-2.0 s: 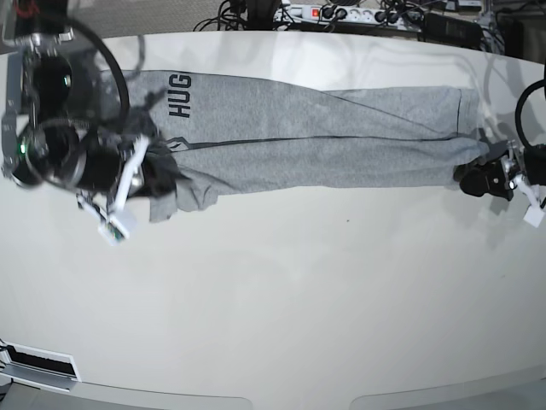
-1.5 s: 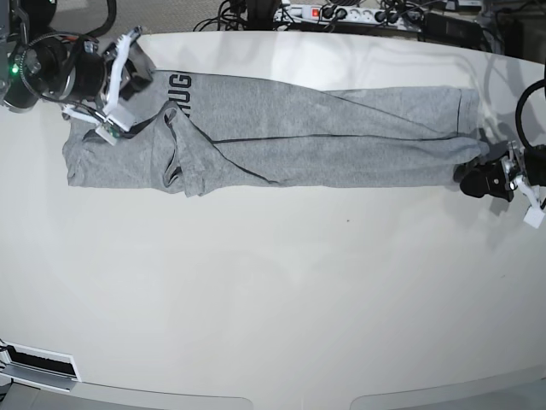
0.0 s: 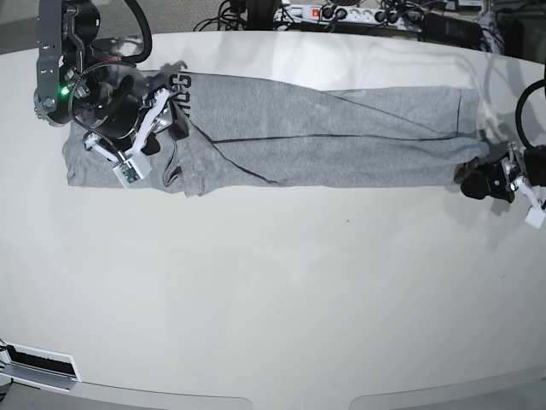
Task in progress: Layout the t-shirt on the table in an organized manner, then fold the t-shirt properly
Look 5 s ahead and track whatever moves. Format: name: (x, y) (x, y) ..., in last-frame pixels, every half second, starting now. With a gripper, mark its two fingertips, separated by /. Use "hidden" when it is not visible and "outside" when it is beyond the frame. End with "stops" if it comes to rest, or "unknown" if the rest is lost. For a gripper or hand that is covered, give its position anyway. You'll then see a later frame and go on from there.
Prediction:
robot's left gripper: (477, 177)/(468, 186) (477, 178)/(468, 186) (477, 178)/(469, 186) (477, 177)/(469, 186) (528, 198)/(523, 208) (542, 190)/(535, 201) (498, 157)/(490, 167) (495, 145)/(487, 155) (461, 138)/(452, 147) (463, 141)/(452, 147) (485, 139)/(471, 142)
robot's right gripper: (191, 137)/(166, 152) (183, 151)/(182, 152) (181, 101)/(180, 103) (176, 82)/(175, 84) (132, 85)/(110, 109) (172, 126)/(171, 127) (167, 131)/(166, 132) stops

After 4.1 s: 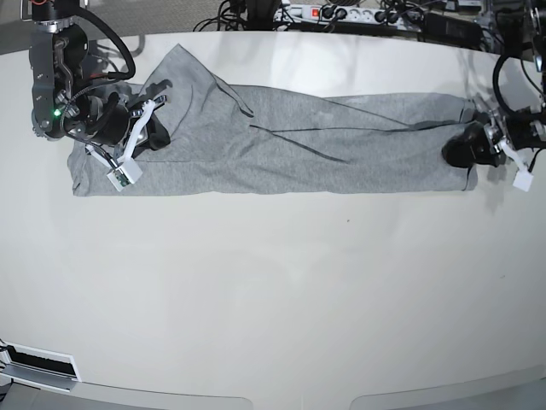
grey t-shirt: (263, 138) (263, 138) (263, 138) (270, 138) (305, 139) (328, 139) (307, 139) (277, 138) stops
robot's left gripper: (457, 138)/(448, 146) (480, 142)/(467, 147) (479, 134)/(464, 137) (444, 121)/(441, 121) (480, 135)/(478, 135) (510, 152)/(508, 152) (455, 177)/(453, 175) (380, 171)/(379, 169) (386, 175)/(374, 165) (428, 173)/(428, 173) (441, 179)/(441, 179)
robot's right gripper: (167, 133)/(166, 134) (166, 135)/(165, 136) (166, 135)/(165, 136) (166, 135)/(165, 136) (162, 155)/(161, 156) (156, 151)/(155, 152) (157, 153)/(156, 153) (157, 153)/(156, 153) (164, 161)/(150, 172) (117, 176)/(91, 184) (142, 131)/(126, 127)

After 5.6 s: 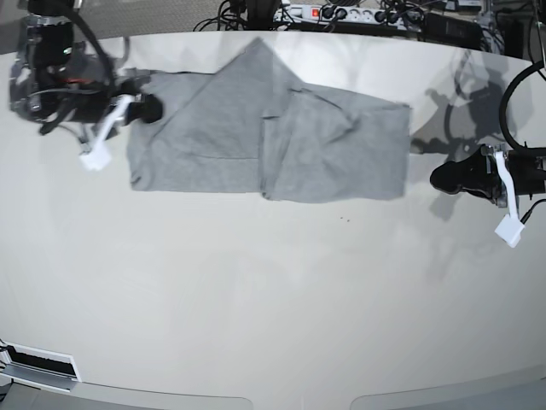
grey t-shirt: (263, 134) (232, 135) (201, 136) (240, 138) (249, 138) (249, 138) (249, 136) (251, 133) (264, 144) stops
robot's left gripper: (441, 179)/(441, 178) (441, 178)/(441, 178) (441, 179)/(441, 178) (439, 182)/(439, 182) (432, 181)/(432, 181) (382, 161)/(382, 161) (295, 81)/(295, 80) (314, 115)/(314, 115) (329, 202)/(329, 202) (355, 244)/(355, 244) (349, 169)/(349, 169)
robot's right gripper: (162, 117)/(160, 117) (88, 154)/(85, 154) (147, 155)/(145, 157) (278, 134)/(275, 138) (359, 108)/(334, 161) (265, 210)/(264, 211) (230, 226)/(229, 227) (207, 172)/(206, 173) (214, 124)/(214, 125) (183, 217)/(182, 217) (134, 153)/(134, 153)

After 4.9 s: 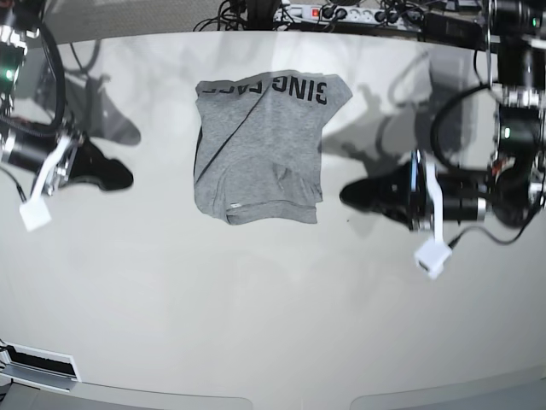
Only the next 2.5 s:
robot's left gripper: (353, 195)/(353, 195) (379, 59)/(379, 59) outside outside (399, 7)/(398, 7) (363, 3)/(363, 3)
robot's right gripper: (131, 181)/(130, 182) (123, 62)/(122, 63) outside outside outside outside

